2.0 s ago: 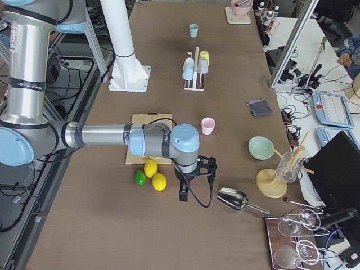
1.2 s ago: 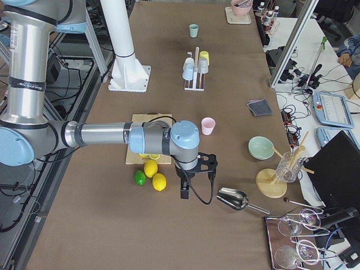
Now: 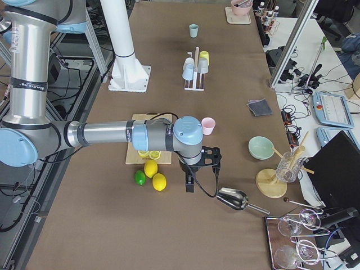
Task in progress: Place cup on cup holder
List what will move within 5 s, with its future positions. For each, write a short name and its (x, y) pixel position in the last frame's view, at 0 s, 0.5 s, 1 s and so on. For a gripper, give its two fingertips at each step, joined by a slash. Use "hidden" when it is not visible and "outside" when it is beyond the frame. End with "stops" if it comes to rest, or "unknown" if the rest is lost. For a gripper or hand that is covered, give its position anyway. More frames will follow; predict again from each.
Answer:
robot's left gripper: outside outside outside outside outside (212, 3)/(211, 9) (217, 11)/(216, 17) (219, 17)/(217, 23) (216, 21)/(213, 27) (213, 21)/(209, 26) (211, 23)/(207, 27)
robot's right gripper: (192, 168)/(191, 189) (200, 158)/(201, 178) (205, 144)/(209, 162) (210, 130)/(216, 145) (209, 117)/(216, 130) (210, 108)/(219, 118) (214, 102)/(224, 111) (213, 103)/(225, 110) (209, 104)/(222, 111) (204, 107)/(218, 112) (202, 111)/(216, 115)

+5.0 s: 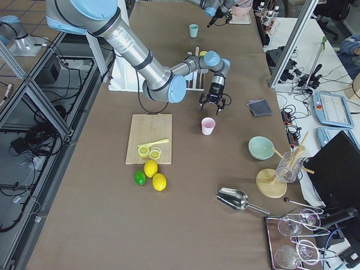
robot's left gripper: (211, 23)/(207, 27) (207, 26)/(203, 31) (203, 29)/(199, 33) (201, 29)/(197, 33) (201, 30)/(197, 34) (199, 31)/(195, 35) (198, 32)/(193, 36) (197, 32)/(192, 36) stops
robot's right gripper: (202, 111)/(216, 115) (201, 114)/(215, 117) (201, 116)/(215, 119) (206, 115)/(220, 118) (206, 117)/(221, 121) (205, 116)/(219, 120) (203, 117)/(217, 121) (202, 119)/(216, 123) (201, 120)/(215, 124) (200, 122)/(214, 126) (199, 124)/(213, 128)

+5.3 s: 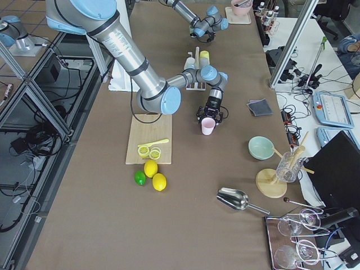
mint green cup: (193, 30) (193, 30) (193, 30) (194, 28) (195, 24) (197, 19) (201, 13) (205, 12) (209, 11) (209, 15) (208, 19)
robot's left gripper: (195, 31)/(190, 35) (195, 31)/(190, 35) (195, 31)/(190, 35) (193, 31)/(190, 34) (194, 27)/(190, 30) (198, 19)/(194, 22) (202, 12)/(198, 15) (208, 11)/(203, 14) (211, 12)/(206, 15) (214, 15)/(208, 18) (215, 20)/(209, 22)
robot's right gripper: (199, 125)/(213, 129) (199, 126)/(213, 131) (199, 128)/(213, 132) (199, 129)/(213, 133) (198, 130)/(212, 134) (198, 131)/(212, 135) (198, 131)/(212, 136) (198, 132)/(211, 136) (200, 131)/(211, 134) (204, 128)/(216, 131) (203, 125)/(215, 130)

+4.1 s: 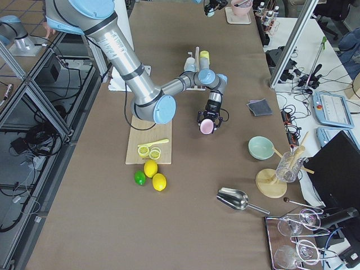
pink cup: (207, 127) (208, 128) (208, 130) (210, 130) (213, 124) (216, 118) (218, 112) (219, 108) hidden hidden (223, 75)
mint green cup: (210, 11) (209, 15) (208, 19) (205, 21) (200, 19) (194, 17) (185, 25) (175, 31) (170, 34) (173, 35) (179, 37)
robot's left gripper: (212, 12)/(206, 15) (215, 16)/(209, 19) (215, 21)/(208, 23) (209, 26)/(201, 27) (204, 23)/(196, 23) (200, 20)/(191, 20) (192, 29)/(183, 30) (182, 32)/(173, 33) (176, 33)/(168, 36) (178, 32)/(170, 35) (185, 35)/(177, 39)
robot's right gripper: (200, 131)/(211, 134) (205, 128)/(216, 131) (202, 126)/(214, 130) (201, 133)/(213, 138) (202, 124)/(214, 127) (209, 119)/(220, 119) (210, 115)/(222, 114) (213, 104)/(225, 103) (216, 102)/(228, 102) (217, 89)/(229, 90) (216, 77)/(227, 79)

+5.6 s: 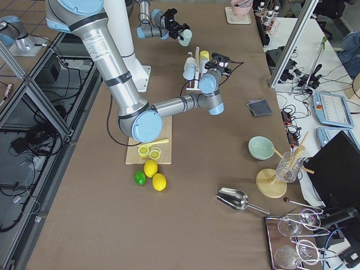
pink cup: (221, 63) (218, 58) (214, 52) (212, 52) (211, 55) (210, 57) (211, 58) (209, 61) (208, 62) stops
mint green cup: (185, 38) (186, 40) (187, 43) (189, 45) (190, 46) (191, 48) (191, 49) (190, 51) (190, 53) (190, 55) (190, 56)
robot's left gripper: (191, 36)/(184, 40) (193, 40)/(186, 45) (194, 41)/(187, 46) (195, 42)/(188, 47) (196, 44)/(190, 49) (197, 46)/(190, 51) (197, 47)/(190, 52) (196, 47)/(190, 52) (196, 44)/(187, 51) (196, 42)/(187, 49) (202, 31)/(192, 37)
robot's right gripper: (216, 63)/(227, 66) (217, 52)/(227, 57) (211, 50)/(222, 53) (209, 54)/(219, 55) (208, 57)/(217, 58) (207, 58)/(217, 59) (205, 58)/(215, 58) (202, 59)/(213, 59) (205, 56)/(215, 56) stops

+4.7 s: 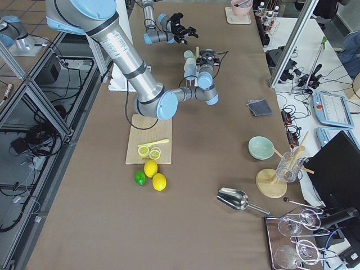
robot's left gripper: (198, 38)/(188, 44) (209, 24)/(199, 30) (229, 11)/(222, 20) (236, 8)/(230, 19) (236, 8)/(230, 19) (227, 15)/(222, 24) (217, 13)/(213, 20) (214, 4)/(211, 11) outside/(208, 2) outside outside
robot's right gripper: (204, 56)/(214, 56) (204, 58)/(214, 58) (203, 58)/(213, 59) (202, 59)/(212, 60) (202, 60)/(212, 60) (203, 59)/(213, 59) (204, 58)/(214, 59) (204, 58)/(214, 58) (202, 58)/(215, 59) (203, 58)/(217, 59) (210, 58)/(224, 60)

